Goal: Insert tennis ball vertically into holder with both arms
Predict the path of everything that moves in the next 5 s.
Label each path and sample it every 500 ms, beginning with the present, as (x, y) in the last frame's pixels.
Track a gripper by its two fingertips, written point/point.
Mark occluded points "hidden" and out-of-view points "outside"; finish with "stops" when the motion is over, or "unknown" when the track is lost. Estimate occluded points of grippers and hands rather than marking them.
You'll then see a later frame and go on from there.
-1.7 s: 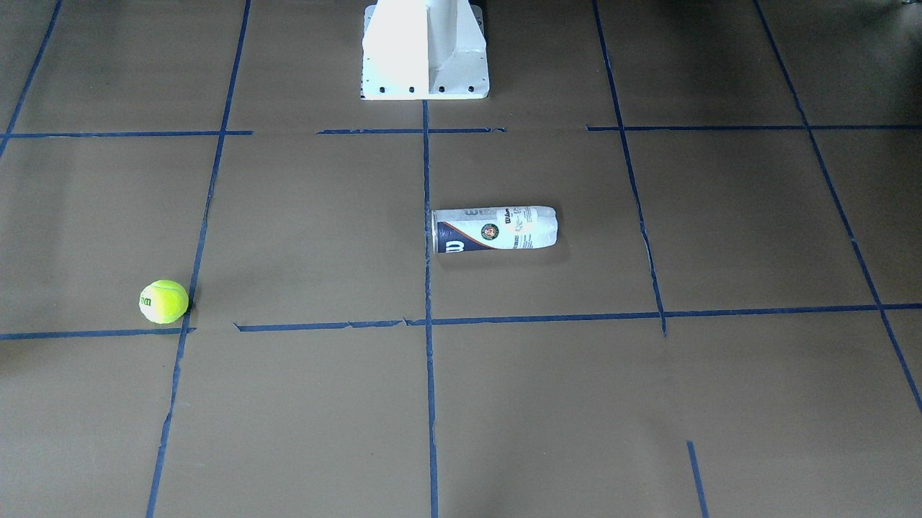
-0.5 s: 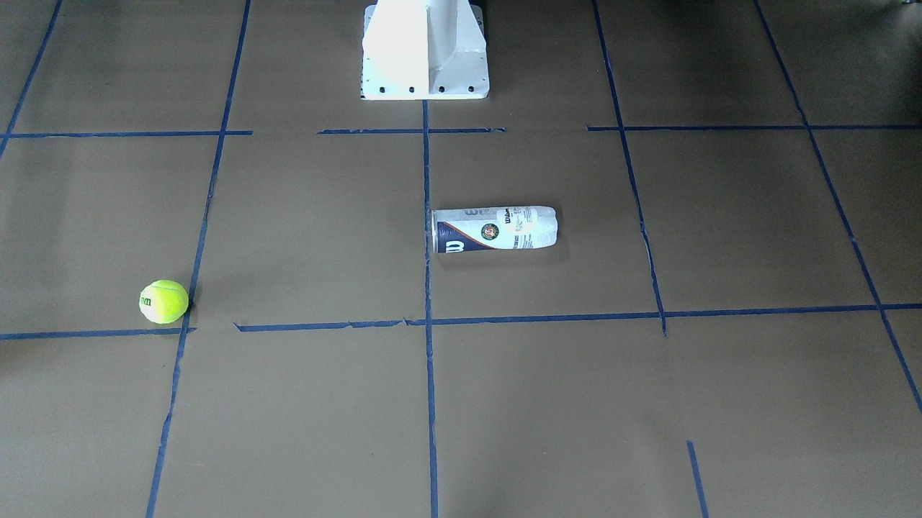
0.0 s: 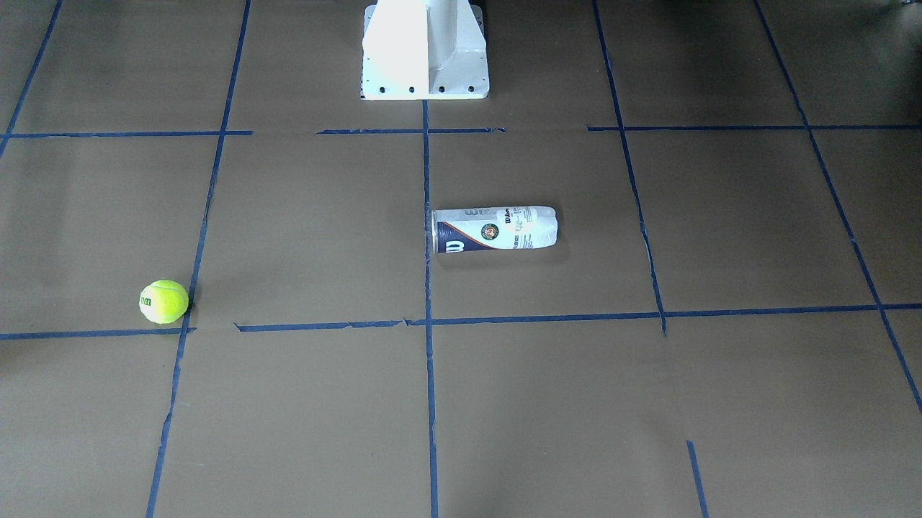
robot's left gripper: outside/(921, 126) outside/(920, 134) outside/(877, 149) (818, 210)/(770, 170) (684, 227)/(647, 181) (541, 218)/(520, 172) (483, 228)/(469, 187) (452, 227)/(445, 188) (437, 240)/(433, 201) (440, 240)/(437, 203) (447, 242)/(443, 205)

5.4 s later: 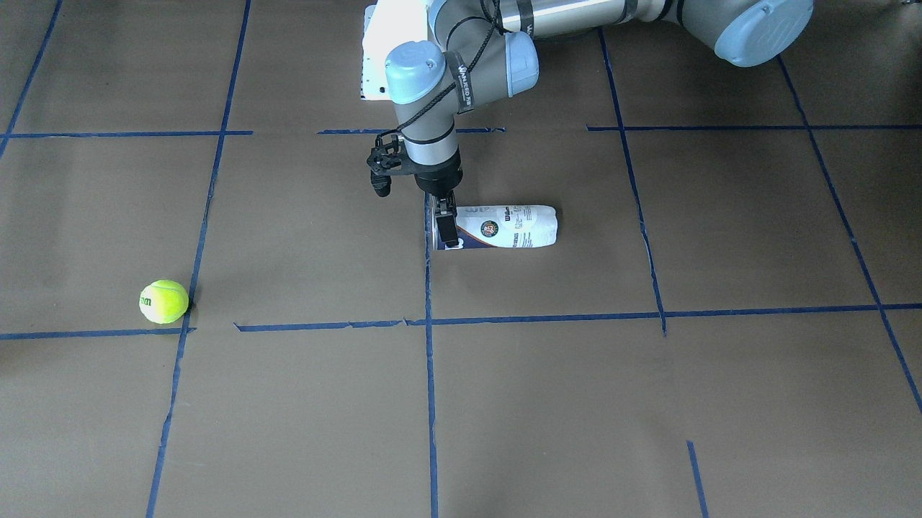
white and blue tennis ball can: (496, 227) (496, 226) (496, 226) (496, 227) (472, 218) (435, 204) (399, 189) (403, 186) (409, 185) (413, 189) (417, 193)
robot's left gripper: (453, 244)/(449, 207) (456, 245)/(452, 209) (459, 246)/(455, 211) (458, 249)/(454, 219) (451, 248)/(448, 221) (410, 233)/(403, 206) (382, 206)/(359, 174) (398, 184)/(366, 149) (415, 196)/(382, 162) (421, 203)/(390, 170) (423, 205)/(392, 173)
robot's right gripper: outside outside outside outside outside outside outside outside (19, 228)/outside (93, 261)/(28, 277) (148, 270)/(86, 282)

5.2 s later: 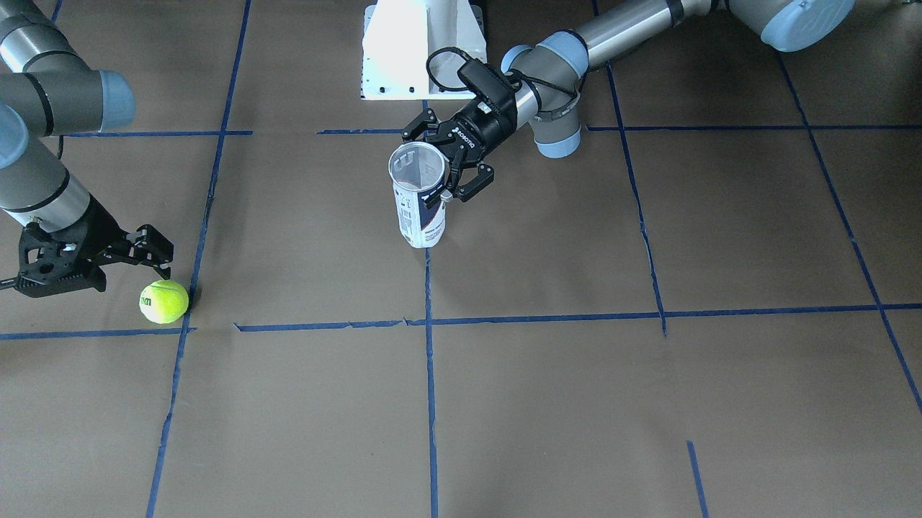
yellow tennis ball: (164, 301) (164, 301) (164, 301) (164, 301) (164, 301) (177, 292) (221, 259) (281, 216) (351, 165) (383, 151) (410, 139)
robot's right gripper: (164, 275)/(104, 286) (187, 287)/(129, 298) (192, 289)/(135, 300) (197, 296)/(139, 306) (192, 303)/(139, 312) (192, 303)/(150, 311) (235, 272)/(194, 281) (306, 210)/(267, 220) (375, 166)/(336, 176) (420, 144)/(380, 154) (435, 140)/(396, 150)

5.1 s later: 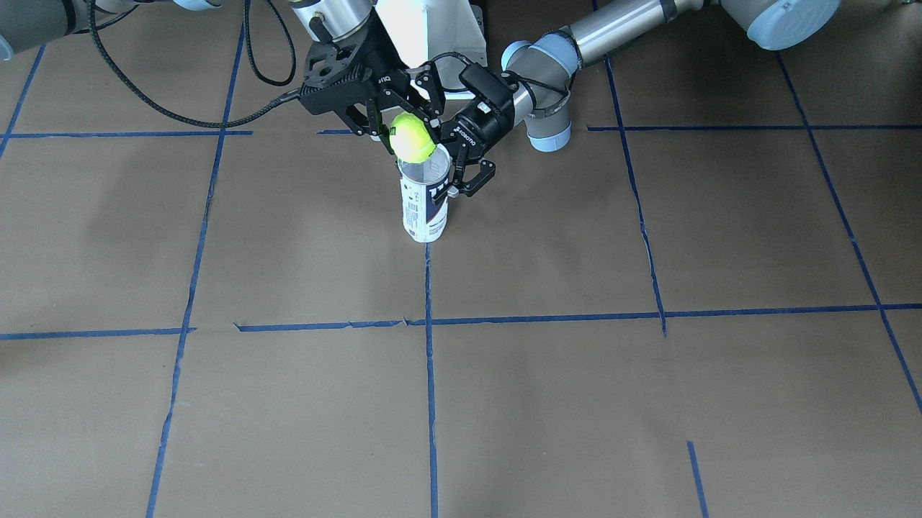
robot's right gripper: (436, 140)/(397, 150) (437, 142)/(396, 151) (443, 136)/(386, 149) (382, 170)/(324, 179) (196, 263)/(131, 262) outside outside outside outside outside outside

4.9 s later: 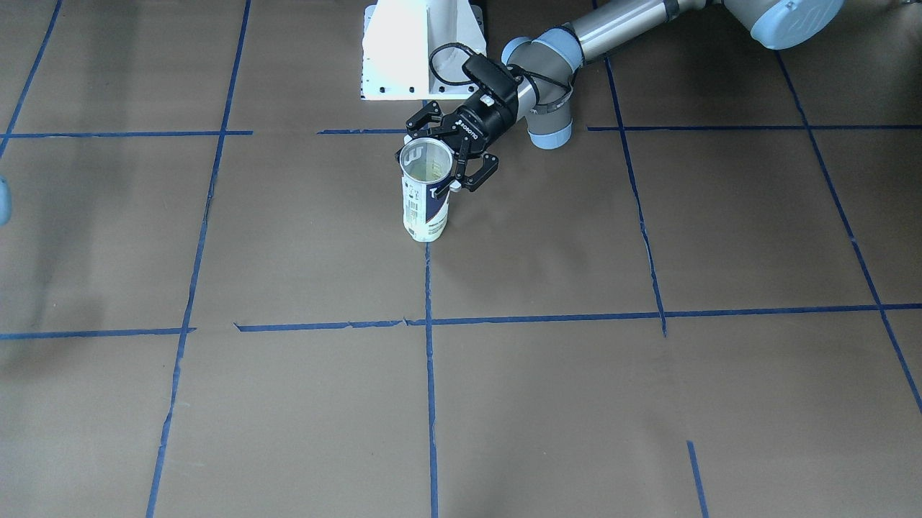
yellow tennis ball: hidden (63, 262) (147, 231) (274, 183) (402, 136) (419, 151) (423, 178) (422, 191) stops
robot's left gripper: (433, 195)/(397, 161) (431, 193)/(396, 159) (431, 192)/(395, 158) (431, 193)/(396, 159) (431, 192)/(395, 158) (431, 192)/(395, 158) (431, 192)/(395, 158) (428, 186)/(392, 150) (426, 164)/(387, 125) (437, 165)/(394, 124) (548, 226)/(488, 190)
robot's right gripper: outside (35, 309)/outside (243, 188)/(201, 196) (379, 128)/(339, 138) (431, 128)/(391, 137) (448, 137)/(406, 145) (456, 128)/(399, 141) (451, 127)/(393, 140) (433, 132)/(373, 145) (323, 144)/(263, 153) (192, 194)/(140, 190)

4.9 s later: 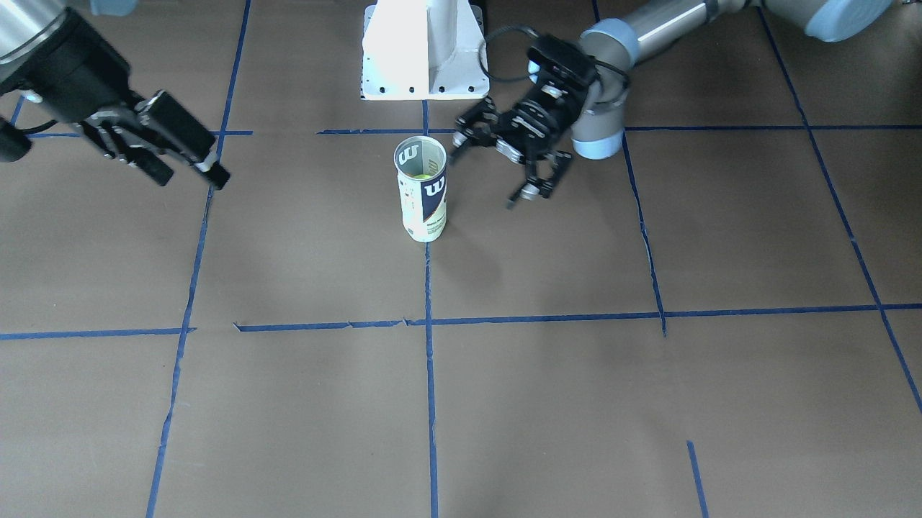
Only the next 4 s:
robot's left gripper: (508, 204)/(453, 165) (681, 289)/(602, 261) (780, 369)/(696, 350) (898, 390)/(816, 378) outside/(919, 329) outside outside outside outside
robot's right gripper: (224, 182)/(171, 180) (102, 222)/(49, 216) (45, 252)/outside outside outside outside outside outside outside

